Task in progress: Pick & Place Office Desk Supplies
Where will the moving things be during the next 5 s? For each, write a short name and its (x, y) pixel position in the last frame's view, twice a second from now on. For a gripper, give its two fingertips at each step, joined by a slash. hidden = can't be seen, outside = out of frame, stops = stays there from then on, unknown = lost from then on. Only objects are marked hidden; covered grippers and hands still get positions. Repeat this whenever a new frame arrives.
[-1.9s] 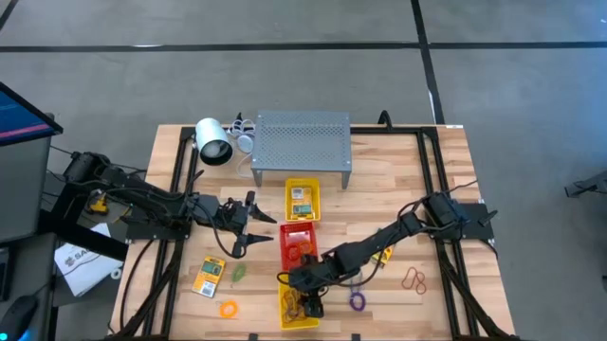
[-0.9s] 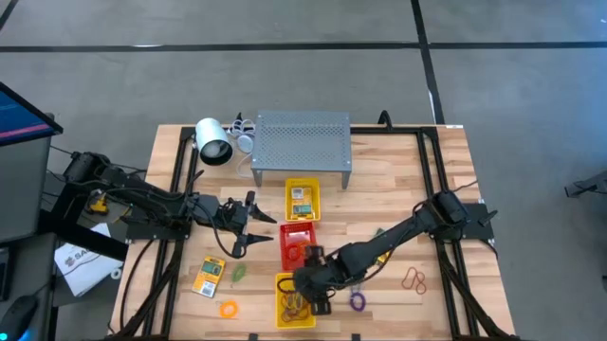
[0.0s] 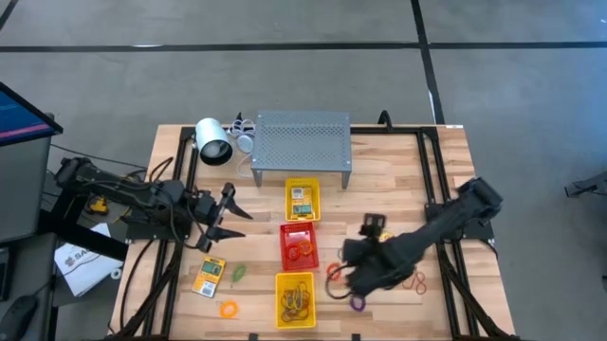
robot's right gripper: (356, 248)/(359, 232) (371, 275)/(376, 260) (366, 281)/(373, 269) (362, 282)/(366, 273) (369, 278)/(371, 270) (368, 272)/(370, 264) (376, 268)/(378, 260) (375, 267)/(377, 260) (376, 265)/(377, 262) stops

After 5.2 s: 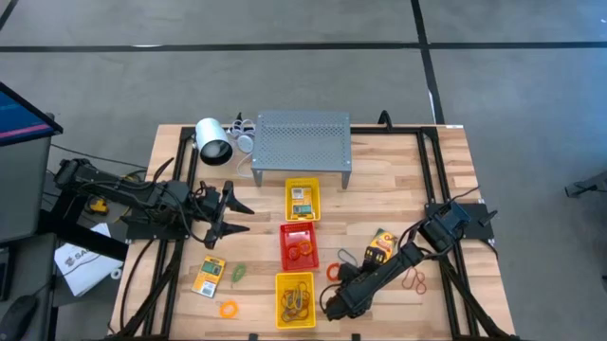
yellow crayon box: (381, 246) (381, 246) (381, 246) (380, 246) (377, 246) (370, 248) (362, 251) hidden hidden hidden (309, 190)
robot's right gripper: (374, 271)/(375, 265) (370, 268)/(373, 258) (374, 263)/(376, 255) (376, 262)/(378, 255) (377, 260)/(377, 260) (367, 262)/(367, 262) (358, 263)/(358, 263) (354, 245)/(354, 245) (341, 221)/(341, 221) (330, 197)/(330, 197) (318, 179)/(318, 179)

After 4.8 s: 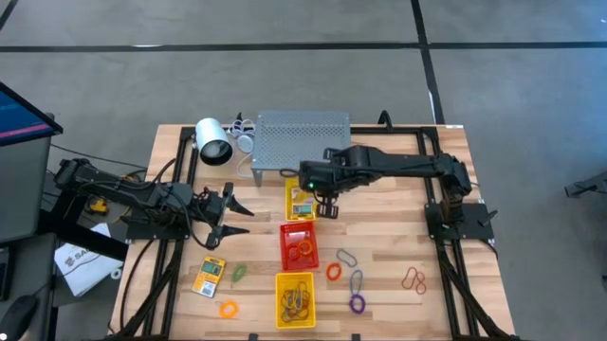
yellow crayon box: (310, 189) (307, 192) (304, 195) (302, 201) stops
robot's left gripper: (254, 216)/(250, 231) (254, 216)/(251, 231) (258, 219)/(254, 234) (259, 220)/(255, 235) (259, 220)/(255, 235) (259, 220)/(255, 235) (253, 216)/(249, 231) (250, 221)/(244, 236) (248, 229)/(240, 243) (244, 238)/(234, 252) (243, 239)/(234, 253)
robot's right gripper: (321, 185)/(321, 185) (314, 181)/(314, 181) (310, 180)/(310, 180) (306, 187)/(306, 186) (307, 194)/(306, 190) (308, 211)/(307, 198) (314, 229)/(311, 213) (320, 264)/(319, 246) (295, 295)/(296, 274) (274, 310)/(268, 290) (253, 261)/(247, 246)

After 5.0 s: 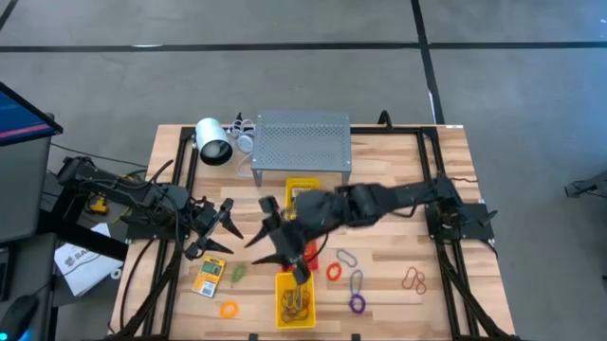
robot's left gripper: (243, 239)/(234, 253) (246, 233)/(238, 247) (249, 224)/(242, 239) (249, 224)/(242, 239) (249, 224)/(242, 239) (249, 224)/(243, 239) (249, 224)/(243, 239) (250, 221)/(244, 236) stops
robot's right gripper: (253, 261)/(247, 246) (271, 207)/(265, 192) (297, 212)/(291, 197) (286, 178)/(281, 160) (287, 170)/(282, 152) (247, 177)/(244, 162) (296, 177)/(294, 165) (371, 190)/(368, 180) (378, 206)/(376, 198) (335, 231)/(334, 224) (330, 227)/(329, 220)

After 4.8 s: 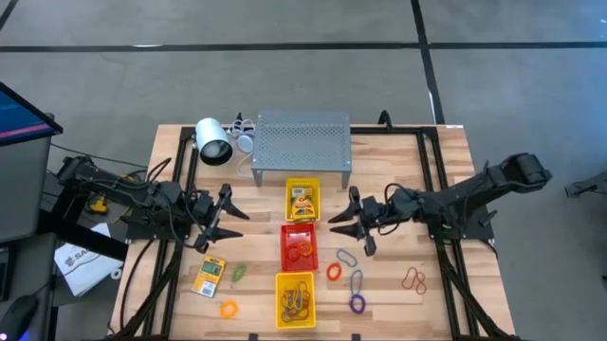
robot's left gripper: (250, 219)/(244, 235) (250, 219)/(244, 235) (251, 215)/(246, 231) (252, 210)/(248, 225) (257, 210)/(254, 225) (261, 210)/(259, 226) stops
robot's right gripper: (329, 229)/(327, 222) (329, 229)/(328, 222) (337, 244)/(337, 238) (346, 244)/(347, 238) (344, 254)/(345, 248) (344, 252)/(345, 246) (345, 253)/(346, 247) (345, 254)/(346, 250) (346, 253)/(346, 253) (346, 254)/(346, 254) (336, 256)/(336, 256)

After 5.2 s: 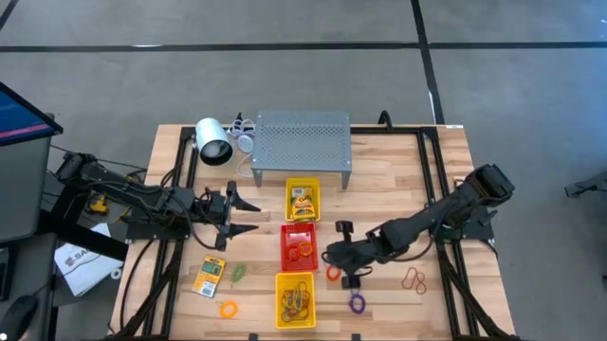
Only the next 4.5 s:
blue-gray elastic band: (336, 264) (315, 276) (300, 293) (287, 296) (289, 298) stops
robot's left gripper: (261, 211)/(259, 226) (244, 215)/(238, 230) (241, 221)/(233, 236) (239, 228)/(230, 243) stops
robot's right gripper: (328, 257)/(328, 257) (309, 269)/(309, 269) (296, 287)/(296, 287) (282, 291)/(282, 291) (286, 292)/(286, 292) (290, 300)/(290, 300) (287, 296)/(287, 296) (287, 299)/(287, 298) (289, 299)/(289, 291) (291, 299)/(290, 288)

